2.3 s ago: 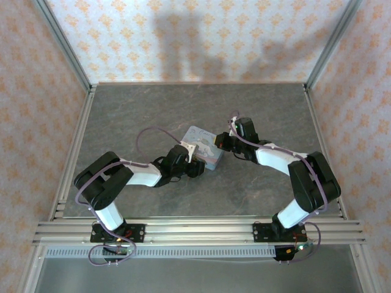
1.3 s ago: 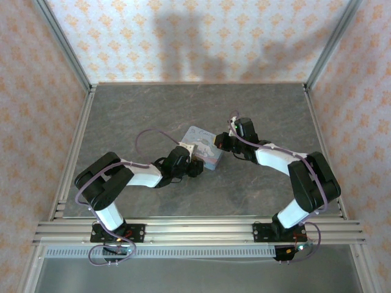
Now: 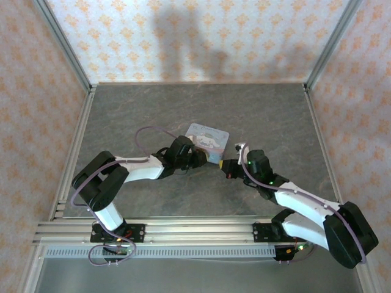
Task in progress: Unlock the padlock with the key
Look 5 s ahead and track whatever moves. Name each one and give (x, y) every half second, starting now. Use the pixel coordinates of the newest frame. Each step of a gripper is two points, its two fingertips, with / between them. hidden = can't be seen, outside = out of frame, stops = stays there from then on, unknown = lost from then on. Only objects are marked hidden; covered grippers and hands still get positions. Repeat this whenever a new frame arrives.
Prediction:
robot's right gripper: (221, 162)/(221, 162) (217, 163)/(217, 163) (213, 161)/(213, 161) (213, 160)/(214, 160) (214, 160)/(214, 160) (211, 161)/(211, 161) (208, 160)/(208, 160) (209, 161)/(209, 161) (215, 156)/(215, 156) (212, 134)/(212, 134) (210, 135)/(210, 135)

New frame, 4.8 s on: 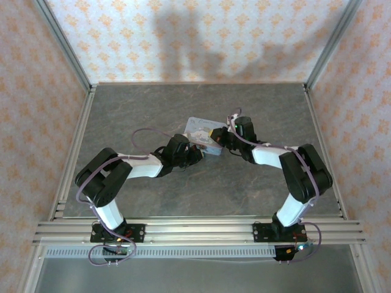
robot's left gripper: (201, 155)/(201, 155) (200, 156)/(202, 155) (197, 155)/(203, 153) (185, 151)/(197, 150) (184, 152)/(198, 154) (187, 155)/(200, 158) (191, 154)/(199, 157) (194, 155)/(200, 157) stops
robot's right gripper: (210, 134)/(210, 134) (210, 135)/(210, 135) (210, 135)/(210, 135) (210, 134)/(210, 134) (206, 131)/(206, 131) (202, 139)/(202, 139) stops

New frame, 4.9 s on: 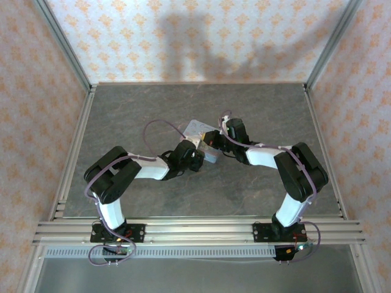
robot's left gripper: (196, 156)/(201, 158) (198, 156)/(202, 157) (200, 157)/(204, 157) (201, 157)/(204, 157) (203, 154)/(207, 153) (203, 150)/(207, 149) stops
robot's right gripper: (203, 138)/(203, 138) (204, 138)/(204, 138) (212, 137)/(212, 137) (219, 161)/(219, 161) (216, 165)/(216, 165) (212, 161)/(213, 161) (212, 157)/(212, 157) (213, 155)/(213, 155) (212, 153)/(212, 153) stops

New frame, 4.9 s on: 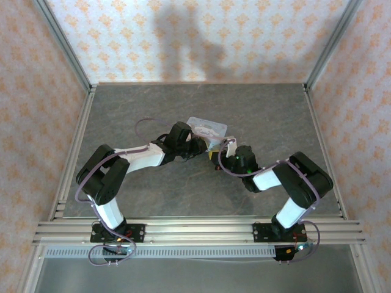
light blue cartoon tin box: (205, 135) (204, 134) (203, 134) (201, 132) (201, 132) (199, 131) (198, 130) stops
robot's left gripper: (204, 149)/(206, 148) (203, 149)/(206, 147) (202, 148)/(205, 147) (201, 148)/(204, 147) (201, 148)/(204, 146) (200, 145)/(203, 144) (200, 144)/(202, 143) stops
robot's right gripper: (211, 152)/(211, 152) (210, 152)/(210, 152) (209, 151)/(209, 151) (208, 151)/(208, 151) (208, 150)/(208, 150) (207, 148)/(207, 148) (206, 146)/(206, 146) stops

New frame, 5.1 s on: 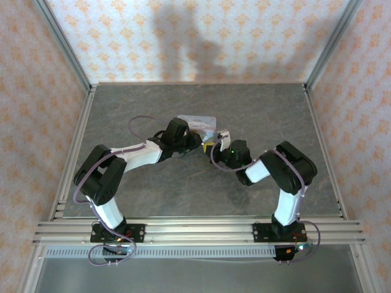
light blue cartoon tin box: (196, 129) (197, 131) (198, 132) (199, 133) (199, 134) stops
robot's left gripper: (198, 143)/(201, 141) (200, 145)/(203, 143) (200, 145)/(203, 143) (201, 146)/(204, 144) (202, 148)/(205, 146) (202, 148)/(205, 146) (202, 147)/(205, 146) (202, 147)/(205, 145) (201, 146)/(204, 144) (202, 149)/(205, 147) (203, 150)/(206, 149)
robot's right gripper: (204, 145)/(204, 145) (206, 148)/(206, 147) (206, 147)/(207, 147) (207, 149)/(207, 149) (208, 151)/(208, 151) (207, 151)/(207, 151) (208, 150)/(208, 150) (207, 150)/(207, 150) (207, 149)/(207, 149) (209, 153)/(209, 153) (209, 155)/(209, 155)

